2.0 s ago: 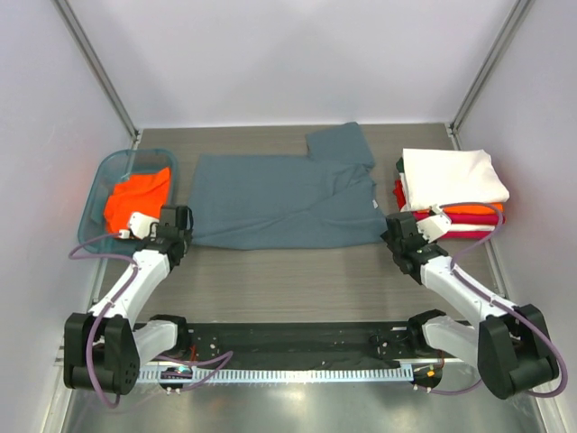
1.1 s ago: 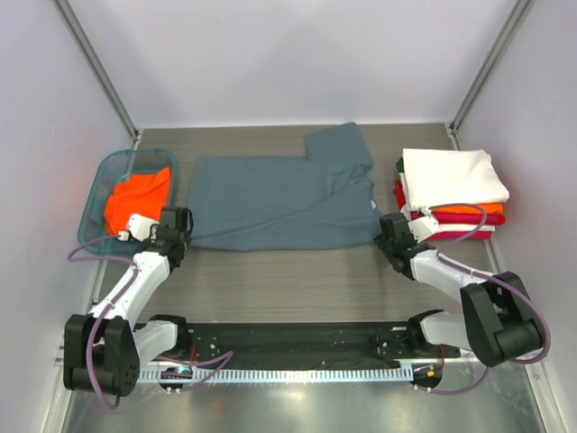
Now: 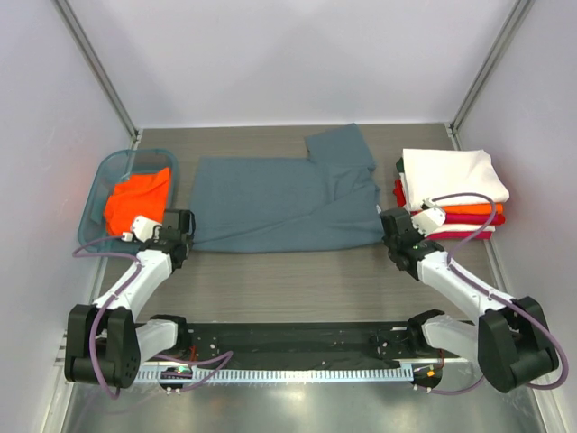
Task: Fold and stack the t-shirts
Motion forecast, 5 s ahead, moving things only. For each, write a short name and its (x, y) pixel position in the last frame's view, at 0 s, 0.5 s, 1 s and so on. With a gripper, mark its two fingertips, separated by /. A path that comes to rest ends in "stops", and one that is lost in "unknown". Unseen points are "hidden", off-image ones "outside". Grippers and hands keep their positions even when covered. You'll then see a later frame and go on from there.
slate blue t-shirt: (291, 198) (290, 188) (266, 172) (292, 206) (289, 207) (285, 123) (294, 166) (299, 219) (299, 225) stops
robot's left gripper: (183, 245)/(183, 245) (171, 204)/(171, 204) (129, 162)/(129, 162) (93, 154)/(93, 154) (137, 141)/(137, 141) (112, 76)/(112, 76) (173, 204)/(173, 204) (174, 247)/(174, 247) (179, 269)/(179, 269) (184, 273)/(184, 273) (191, 268)/(191, 268)
robot's right gripper: (396, 236)/(396, 236) (395, 195)/(395, 195) (439, 137)/(439, 137) (491, 132)/(491, 132) (422, 120)/(422, 120) (452, 50)/(452, 50) (410, 202)/(410, 202) (414, 243)/(414, 243) (416, 262)/(416, 262) (413, 267)/(413, 267) (403, 263)/(403, 263)

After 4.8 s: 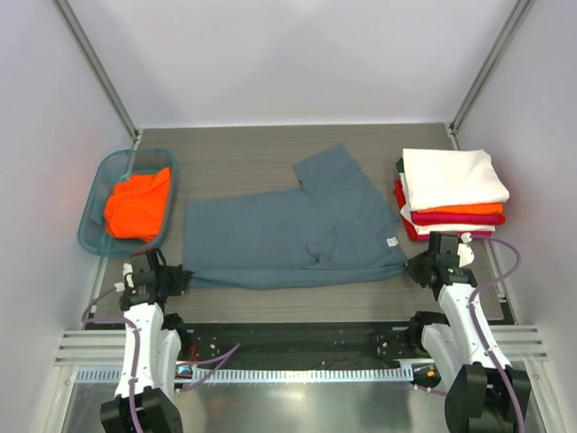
slate blue t-shirt: (299, 229) (299, 228) (299, 215) (297, 184) (294, 182) (296, 202) (296, 193) (296, 212) (296, 219) stops
robot's left gripper: (190, 274)/(190, 274) (201, 264)/(201, 264) (213, 233)/(213, 233) (214, 182)/(214, 182) (186, 212)/(186, 212) (191, 262)/(191, 262) (177, 234)/(177, 234) (184, 275)/(184, 275) (180, 286)/(184, 270) (177, 234)/(189, 217) (251, 211)/(268, 202)
robot's right gripper: (407, 266)/(407, 266) (387, 259)/(387, 259) (380, 236)/(380, 236) (374, 193)/(374, 193) (400, 197)/(400, 197) (401, 244)/(401, 244) (405, 217)/(405, 217) (406, 251)/(406, 251) (406, 253)/(414, 268) (386, 212)/(398, 219) (362, 204)/(371, 207)

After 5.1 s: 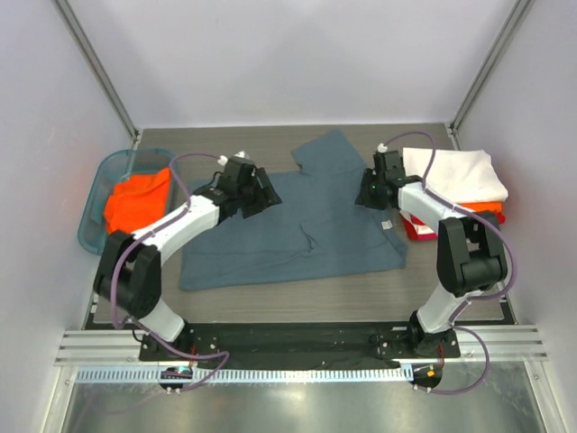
robot's left gripper: (264, 209)/(280, 201) (294, 213)/(309, 208) (301, 220)/(311, 217) (307, 222)/(308, 221) (309, 217)/(309, 217) (312, 205)/(312, 205) (310, 206)/(320, 203) (248, 208)/(258, 205) (198, 246)/(204, 243) (194, 252)/(200, 249) (194, 256)/(196, 255)
robot's right gripper: (357, 202)/(366, 205) (352, 203)/(361, 205) (355, 205)/(355, 205) (355, 205)/(355, 205) (360, 192)/(360, 192) (365, 188)/(365, 188) (359, 187)/(371, 191) (348, 210)/(357, 212) (342, 231)/(349, 232) stops

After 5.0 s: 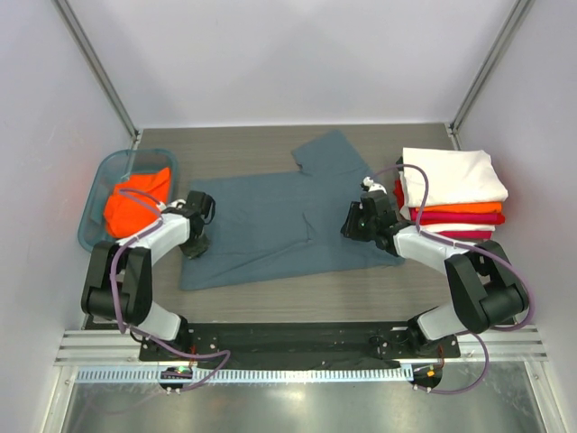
robot's left gripper: (194, 256)/(196, 255) (191, 253)/(191, 253) (182, 251)/(182, 251) (178, 252)/(186, 246) (181, 226)/(200, 211) (191, 196)/(212, 179) (191, 175)/(212, 158) (188, 178)/(208, 162) (189, 181)/(207, 168) stops
robot's right gripper: (342, 230)/(349, 231) (347, 232)/(353, 233) (350, 231)/(357, 232) (351, 231)/(360, 233) (347, 189)/(358, 192) (338, 132)/(355, 138) (340, 134)/(355, 140) (335, 135)/(343, 138) (337, 134)/(347, 139) (336, 134)/(347, 139) (335, 140)/(338, 141)

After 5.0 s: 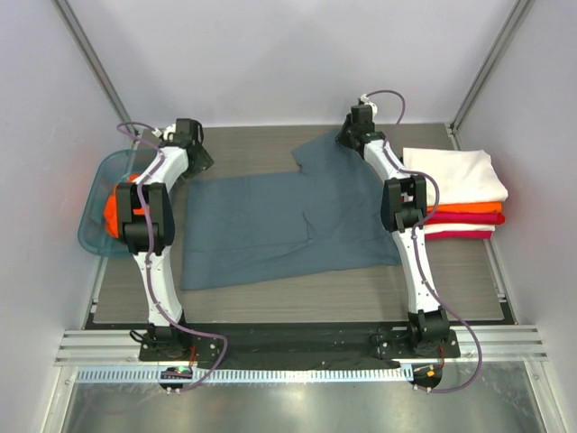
slate blue t-shirt: (295, 219) (295, 219) (295, 219) (295, 220) (296, 220) (296, 221) (295, 223) (295, 224) (295, 226) (294, 234) (294, 241)
robot's left gripper: (185, 181)/(204, 168) (187, 178)/(202, 168) (188, 182)/(201, 173) (194, 183)/(194, 183) (195, 183)/(195, 183) (191, 178)/(191, 178) (187, 186)/(187, 186) (189, 188)/(189, 188) (188, 191)/(188, 191) (184, 204)/(184, 204) (186, 221)/(186, 221)
robot's right gripper: (335, 140)/(338, 141) (340, 142)/(340, 142) (341, 144)/(341, 144) (343, 147)/(343, 147) (348, 147)/(348, 147) (353, 136)/(353, 136) (359, 140)/(359, 140) (370, 140)/(370, 140) (379, 149)/(379, 149) (384, 172)/(384, 172) (389, 206)/(389, 206)

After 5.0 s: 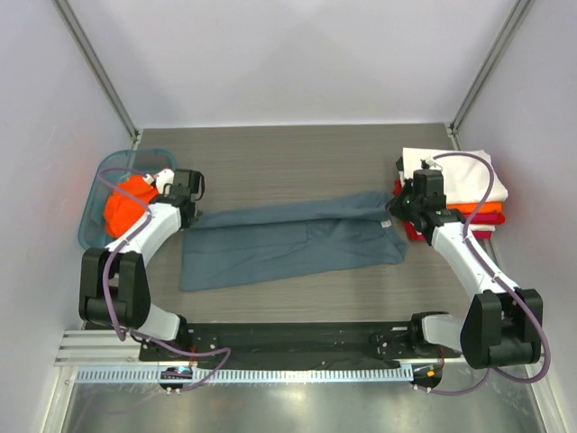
robot's left gripper: (186, 221)/(186, 221) (185, 235)/(190, 232) (191, 226)/(200, 219) (273, 205)/(282, 201) (305, 205)/(313, 201) (311, 216)/(319, 213) (310, 216)/(317, 213) (307, 216)/(314, 213) (306, 216)/(314, 213) (306, 203)/(318, 200) (321, 245)/(334, 243)
robot's right gripper: (389, 206)/(389, 206) (382, 228)/(390, 234) (365, 217)/(375, 222) (346, 201)/(357, 205) (338, 204)/(348, 207) (336, 208)/(345, 210) (339, 213)/(339, 213) (333, 250)/(334, 250) (337, 230)/(348, 234) (382, 221)/(390, 226) (385, 234)/(392, 239)

